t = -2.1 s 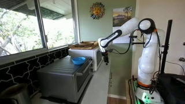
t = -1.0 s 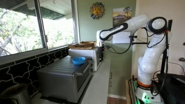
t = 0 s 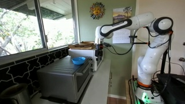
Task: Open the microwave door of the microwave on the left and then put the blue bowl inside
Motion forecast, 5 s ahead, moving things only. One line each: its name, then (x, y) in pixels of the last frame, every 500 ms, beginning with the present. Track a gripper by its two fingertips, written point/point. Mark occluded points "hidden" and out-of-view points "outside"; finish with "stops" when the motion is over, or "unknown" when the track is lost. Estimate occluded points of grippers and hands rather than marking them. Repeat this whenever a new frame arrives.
gray oven door: (84, 76) (84, 76) (84, 76) (84, 76) (84, 76) (84, 76) (84, 76) (84, 76) (84, 76) (86, 77) (88, 78)
gripper: (101, 60)/(98, 61) (97, 60)/(92, 59) (96, 63)/(90, 62) (96, 64)/(90, 63) (98, 64)/(92, 63) (99, 65)/(93, 64) (100, 64)/(93, 63) (97, 63)/(91, 61) (96, 65)/(90, 63) (99, 66)/(93, 65) (103, 69)/(97, 68)

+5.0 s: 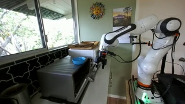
gray oven door: (88, 78) (91, 80) (91, 80) (92, 82) (93, 84) (93, 84) (94, 86) stops
gripper: (103, 69)/(97, 68) (107, 71)/(102, 71) (108, 71)/(102, 70) (111, 73)/(105, 73) (112, 73)/(107, 74) (113, 72)/(108, 73) (114, 70)/(109, 71) (106, 62)/(101, 61) (95, 56)/(88, 54) (88, 58)/(80, 57) (84, 60)/(80, 60)

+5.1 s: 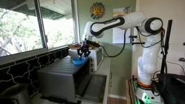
blue bowl: (79, 61) (79, 60) (87, 60) (93, 68) (89, 71) (85, 70) (84, 70) (83, 70) stops
gripper: (84, 60)/(80, 60) (85, 59)/(84, 59) (92, 59)/(91, 59) (97, 66)/(97, 66) (94, 69)/(94, 69) (90, 70)/(90, 70) (89, 70)/(89, 70) (89, 71)/(89, 70) (89, 71)/(88, 71) (93, 73)/(87, 72) (94, 74)/(86, 71)

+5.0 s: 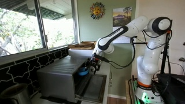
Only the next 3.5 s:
gripper: (94, 74)/(86, 71) (92, 72)/(85, 69) (91, 71)/(84, 68) (91, 70)/(86, 69) (99, 66)/(97, 66) (105, 56)/(106, 57) (108, 51)/(111, 51) (108, 51)/(110, 51)

